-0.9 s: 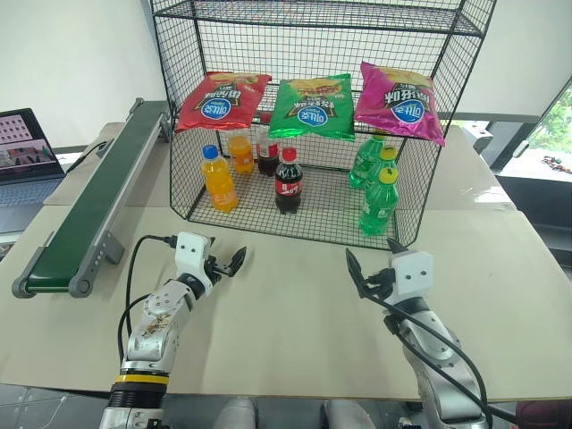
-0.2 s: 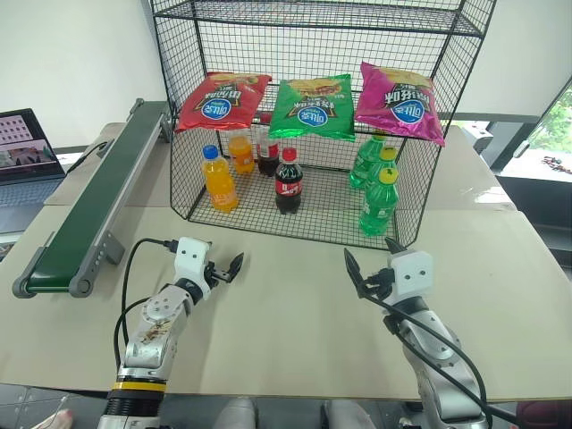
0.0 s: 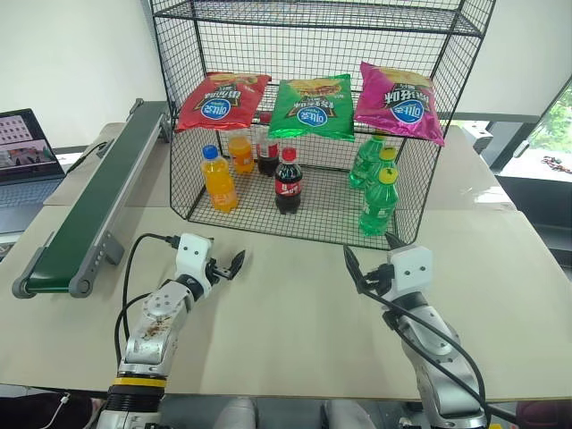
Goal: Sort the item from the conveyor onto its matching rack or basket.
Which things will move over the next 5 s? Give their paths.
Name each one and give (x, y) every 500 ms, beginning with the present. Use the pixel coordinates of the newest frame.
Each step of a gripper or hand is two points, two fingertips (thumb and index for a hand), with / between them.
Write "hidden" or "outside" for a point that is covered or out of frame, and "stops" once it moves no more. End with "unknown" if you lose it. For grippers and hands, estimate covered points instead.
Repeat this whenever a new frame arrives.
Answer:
green chip bag: (313, 108) (313, 108) (82, 38) (123, 96) (134, 130) (120, 152) (105, 174) (88, 203) (69, 241) (55, 266) (68, 225)
left gripper: (213, 239)/(245, 249) (214, 236)/(245, 248) (215, 237)/(248, 249) (209, 241)/(241, 253) (165, 247)/(195, 261) (83, 264)/(107, 287) (2, 281)/(19, 312) (3, 267)/(21, 297) (8, 273)/(25, 303) (25, 277)/(31, 290) (37, 210)/(41, 218)
right gripper: (343, 244)/(385, 232) (341, 243)/(383, 232) (341, 243)/(383, 232) (340, 244)/(381, 232) (325, 248)/(360, 228) (292, 254)/(312, 217) (259, 261)/(265, 206) (258, 260)/(264, 202) (254, 254)/(260, 193) (252, 249)/(259, 188) (270, 220)/(289, 170)
human hand: outside (297, 116)/(305, 151) (55, 4)/(49, 20) (99, 91)/(103, 103) (115, 127)/(122, 139) outside outside outside outside outside outside

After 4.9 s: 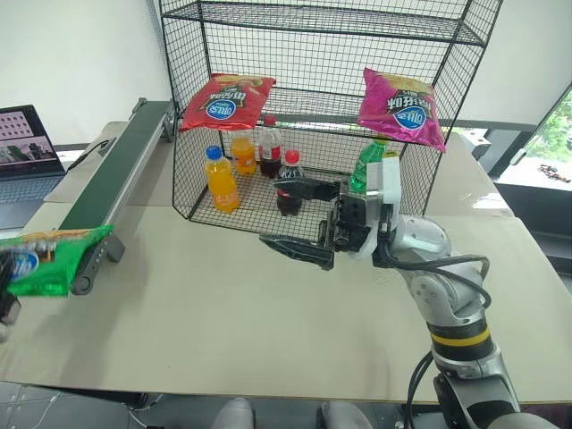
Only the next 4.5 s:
green chip bag: (45, 259) (161, 88) (324, 38) (313, 76) (302, 114) (300, 113) (306, 111) stops
left gripper: (7, 250)/(11, 258) (156, 49)/(161, 58) (316, 0)/(322, 4) (307, 49)/(311, 55) (298, 98)/(300, 105) (288, 99)/(291, 105) (297, 99)/(301, 108) (278, 120)/(290, 131) (246, 160)/(268, 170) (214, 199)/(246, 209)
right gripper: (259, 237)/(272, 182) (311, 153)/(360, 122) (349, 148)/(411, 126) (348, 147)/(410, 125) (347, 145)/(408, 123) (340, 150)/(400, 129) (344, 162)/(401, 143) (346, 181)/(399, 162) (341, 200)/(389, 179) (336, 220)/(380, 197)

